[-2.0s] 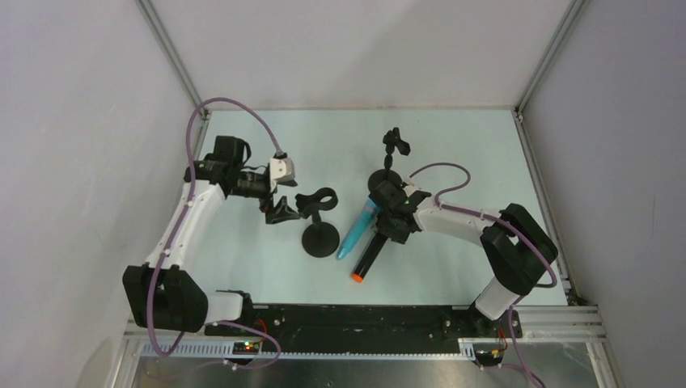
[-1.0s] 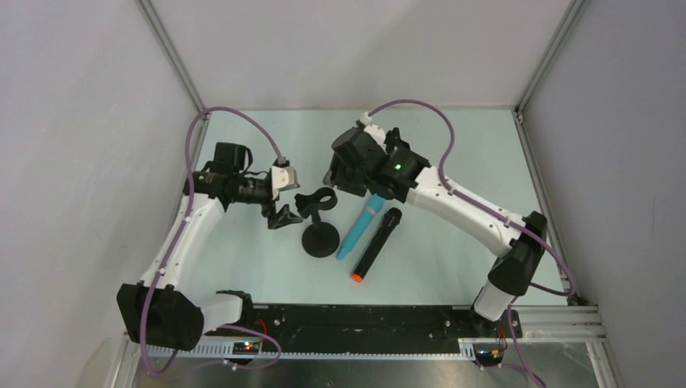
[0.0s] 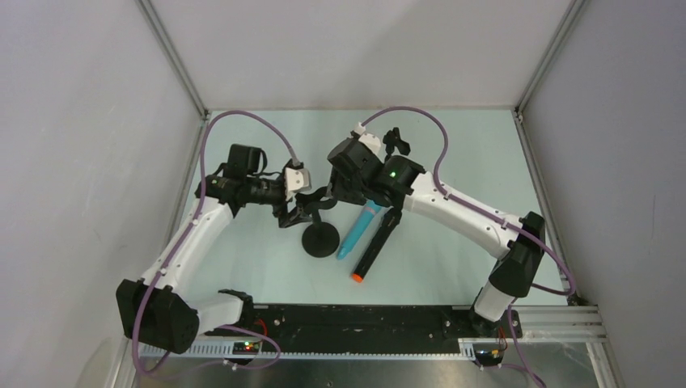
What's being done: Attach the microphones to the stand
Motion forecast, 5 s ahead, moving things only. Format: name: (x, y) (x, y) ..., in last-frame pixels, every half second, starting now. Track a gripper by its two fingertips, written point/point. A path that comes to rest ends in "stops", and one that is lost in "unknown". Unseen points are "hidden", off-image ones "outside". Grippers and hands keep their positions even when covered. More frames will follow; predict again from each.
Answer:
black microphone stand with ring clip: (318, 224) (319, 221) (319, 221) (319, 220) (312, 217) (305, 215) (304, 230) (300, 244) (303, 240) stops
robot's left gripper: (309, 189)/(313, 219) (312, 196)/(315, 215) (311, 196)/(314, 215) (292, 183)/(302, 214) (269, 172)/(283, 200) (265, 178)/(275, 206) (282, 190)/(287, 218) (292, 200)/(295, 228) (292, 197)/(295, 226) (291, 193)/(294, 222) (275, 191)/(283, 216)
robot's right gripper: (328, 192)/(342, 195) (330, 192)/(344, 195) (328, 191)/(340, 194) (331, 188)/(340, 189) (312, 175)/(318, 174) (310, 175)/(314, 173) (299, 193)/(302, 189) (290, 206)/(292, 201) (293, 200)/(294, 196) (294, 202)/(295, 198) (287, 206)/(298, 177)

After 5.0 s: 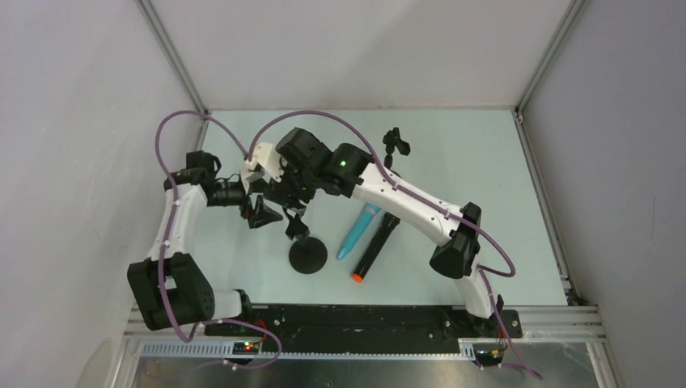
robot's left gripper: (275, 191)/(283, 216) (264, 189)/(275, 215) (261, 189)/(273, 215) (259, 189)/(272, 215) (258, 189)/(271, 216) (258, 192)/(271, 219) stops
robot's right gripper: (288, 206)/(297, 179) (288, 209)/(316, 182) (273, 235)/(302, 216) (282, 239)/(311, 220) (292, 241)/(313, 229) (291, 238)/(318, 223) (288, 234)/(310, 222) (290, 232)/(308, 223) (288, 232)/(307, 222) (286, 233)/(311, 221) (293, 233)/(311, 223)

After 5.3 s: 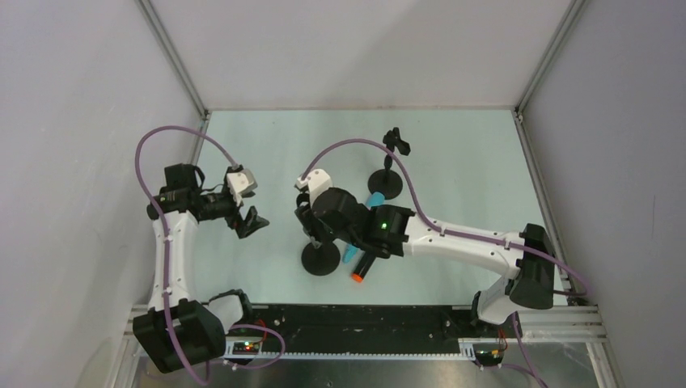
robot's left gripper: (255, 195)/(269, 221) (256, 193)/(269, 220) (256, 179)/(270, 207) (277, 179)/(286, 209) (284, 183)/(293, 213) (272, 177)/(285, 208) (259, 163)/(277, 188) (252, 165)/(272, 190) (250, 167)/(271, 192) (258, 178)/(277, 203) (263, 183)/(281, 210)
robot's right gripper: (306, 229)/(321, 216) (306, 232)/(318, 217) (303, 240)/(314, 223) (298, 240)/(311, 224) (296, 240)/(309, 224) (297, 235)/(311, 220) (290, 221)/(309, 212) (294, 217)/(316, 210) (311, 181)/(338, 175) (306, 192)/(326, 181) (304, 198)/(311, 194)

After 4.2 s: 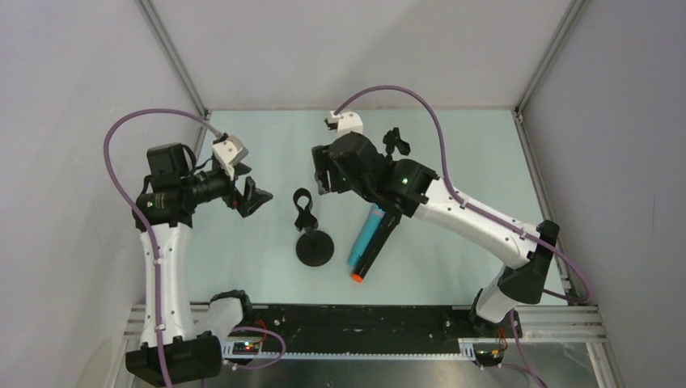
robot's left gripper: (252, 170)/(272, 194) (262, 182)/(280, 209) (268, 190)/(285, 216) (275, 199)/(289, 229) (291, 205)/(298, 238) (291, 199)/(299, 233) (289, 198)/(298, 233) (287, 198)/(298, 232) (288, 200)/(299, 232) (285, 197)/(303, 223) (286, 206)/(308, 228)
robot's right gripper: (316, 176)/(341, 169) (302, 196)/(319, 186) (310, 192)/(310, 192) (322, 192)/(322, 192) (329, 186)/(329, 186) (325, 185)/(326, 185) (335, 191)/(335, 191) (318, 181)/(346, 186) (366, 201)/(401, 210) (379, 233)/(405, 241) (376, 236)/(396, 244)

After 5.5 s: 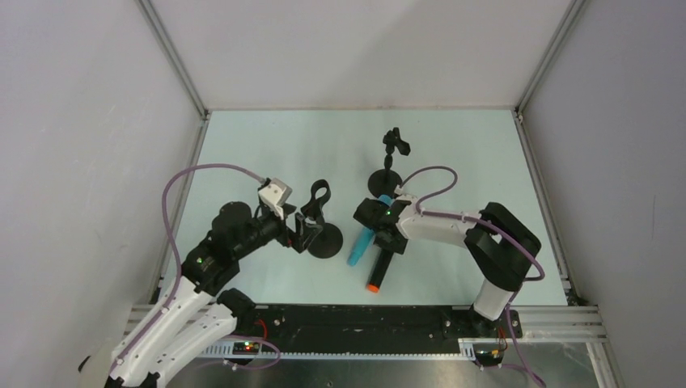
black microphone with orange end: (387, 253) (400, 202) (388, 153) (350, 129) (320, 135) (306, 145) (304, 141) (301, 148) (298, 164) (302, 176) (303, 178)
robot's left gripper: (297, 208)/(321, 226) (301, 203)/(326, 221) (311, 206)/(321, 213) (306, 210)/(317, 219) (304, 210)/(317, 221) (301, 206)/(324, 227) (300, 205)/(323, 224) (308, 211)/(312, 214) (302, 210)/(313, 218) stops
robot's right gripper: (386, 244)/(396, 248) (391, 203)/(404, 206) (385, 136)/(400, 136) (341, 121)/(356, 117) (308, 134)/(322, 127) (295, 142)/(309, 134) (292, 138)/(306, 131) (290, 142)/(304, 134) (288, 150)/(302, 143) (292, 169)/(306, 163) (294, 172)/(327, 159)

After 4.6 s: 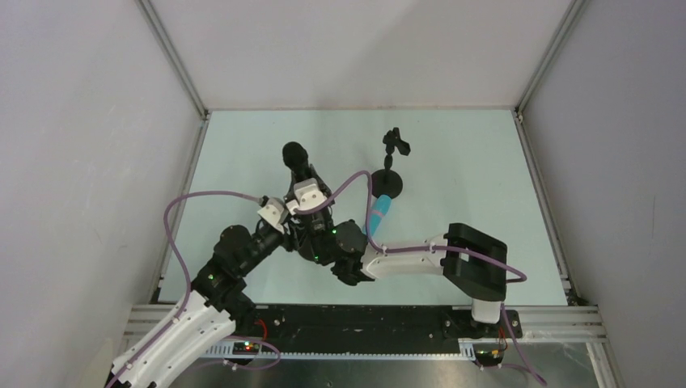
black microphone stand with ring clip: (312, 227) (312, 227) (312, 227) (312, 227) (312, 227) (306, 224) (302, 221) (299, 219) (299, 219) (297, 211) (296, 195)
black microphone with orange end: (303, 177) (303, 178) (303, 178) (303, 178) (303, 178) (299, 175) (294, 172) (290, 170) (290, 170) (290, 160) (290, 142)
robot's left gripper: (301, 209)/(315, 219) (299, 205)/(316, 219) (285, 188)/(312, 209) (235, 162)/(274, 181) (223, 157)/(264, 172) (223, 158)/(264, 173) (224, 159)/(265, 175) (225, 162)/(265, 178) stops
robot's right gripper: (295, 170)/(309, 165) (294, 174)/(328, 159) (312, 182)/(350, 162) (318, 236)/(346, 216) (307, 243)/(321, 233) (310, 234)/(313, 231) (306, 224)/(306, 224) (299, 236)/(319, 224) (298, 230)/(315, 221) (299, 217)/(300, 216) (297, 193)/(300, 192)

